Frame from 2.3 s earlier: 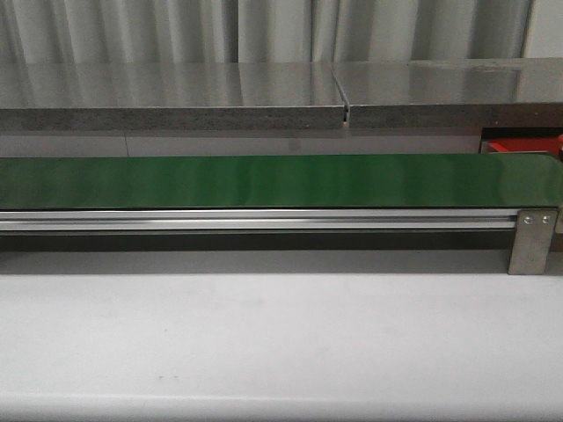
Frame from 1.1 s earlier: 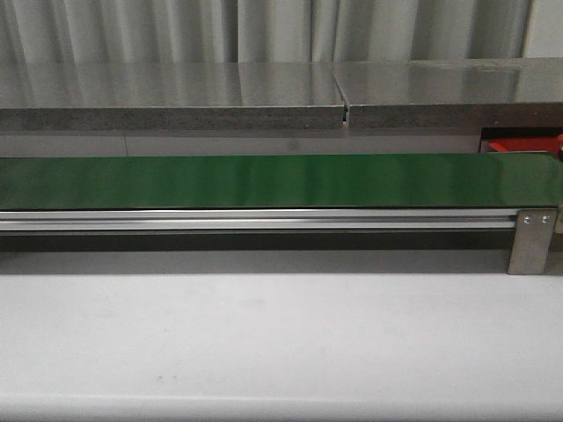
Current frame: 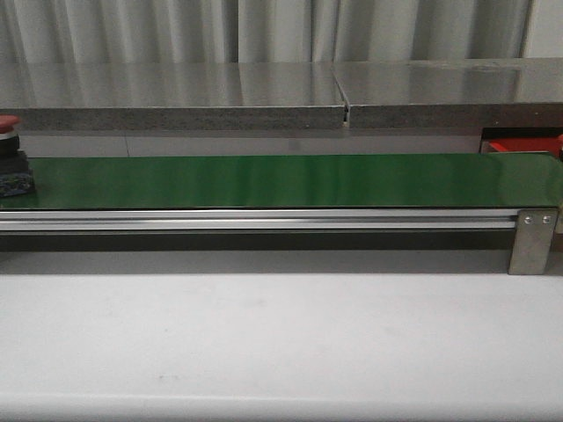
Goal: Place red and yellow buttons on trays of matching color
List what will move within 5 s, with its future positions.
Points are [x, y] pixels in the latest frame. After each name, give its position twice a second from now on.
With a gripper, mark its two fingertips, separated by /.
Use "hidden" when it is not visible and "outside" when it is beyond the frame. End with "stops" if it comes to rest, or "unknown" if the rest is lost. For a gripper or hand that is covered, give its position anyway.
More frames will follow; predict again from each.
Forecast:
red mushroom push button: [11, 156] [37, 156] [61, 156] [85, 155] [111, 155] [136, 155] [165, 155] [190, 155] [215, 155] [241, 154] [267, 154]
yellow mushroom push button: hidden hidden hidden hidden hidden hidden hidden hidden [10, 157] [29, 156] [48, 155]
robot's right gripper: outside outside outside outside outside outside outside outside [477, 1]/[507, 3] [312, 42]/[367, 44] [252, 105]/[304, 106]

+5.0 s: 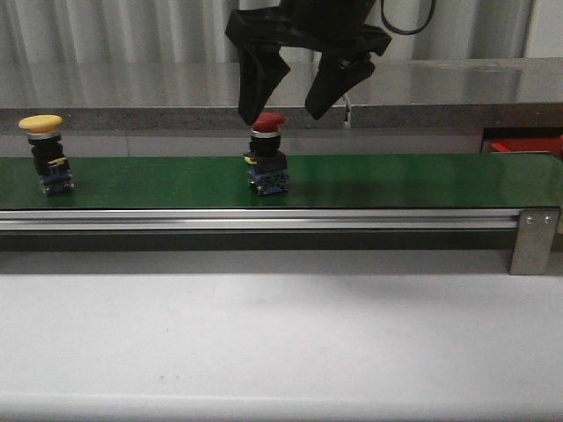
red mushroom push button: [267, 154] [286, 153] [340, 103] [479, 26] hidden hidden hidden hidden hidden hidden hidden
yellow mushroom push button: [48, 155] [73, 155] [97, 155] [121, 155] [148, 155] [173, 154] [199, 154] [223, 154] [248, 154] [274, 153] [300, 153]
robot's right gripper: [252, 105]/[304, 106] [255, 123]/[291, 123] [270, 91]/[299, 91] outside outside outside outside outside outside outside [445, 23]/[497, 38]

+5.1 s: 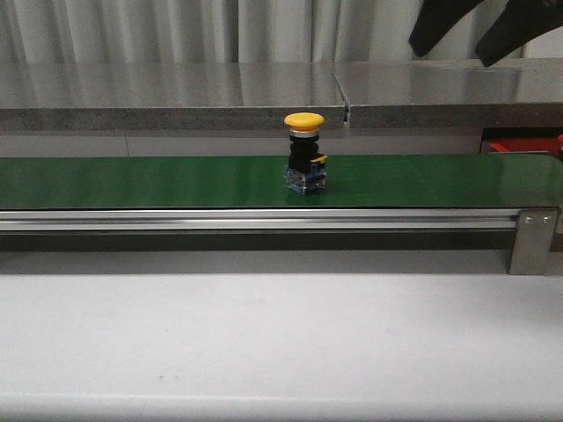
yellow mushroom push button: [305, 153] [324, 146] [342, 139] [385, 130] [523, 112] hidden hidden hidden hidden hidden hidden
robot's right gripper: [427, 33]/[479, 48] [339, 91]/[386, 98] [331, 138]/[360, 138] [345, 101]/[372, 102] [502, 82]/[533, 86] outside outside outside outside outside outside

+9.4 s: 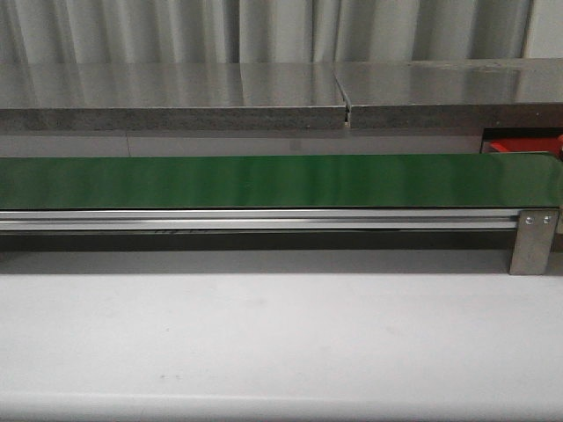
yellow mushroom push button: hidden hidden hidden hidden hidden hidden hidden hidden [10, 162] [32, 162] [57, 162]

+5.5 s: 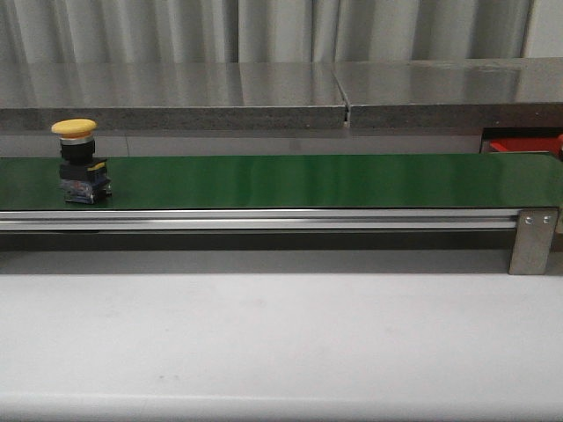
yellow mushroom push button: [82, 162] [110, 161] [135, 161] [164, 161] [190, 161] [218, 161] [247, 160] [275, 160] [303, 159] [314, 102] hidden
red mushroom push button: hidden hidden hidden hidden [1, 164] [9, 156] [32, 156] [56, 156] [81, 156] [104, 156] [128, 155]
robot's right gripper: outside outside outside outside outside outside outside/[419, 4] [295, 101]/[338, 97] [281, 129]/[317, 127] [292, 81]/[320, 81] [491, 13]/[522, 16]

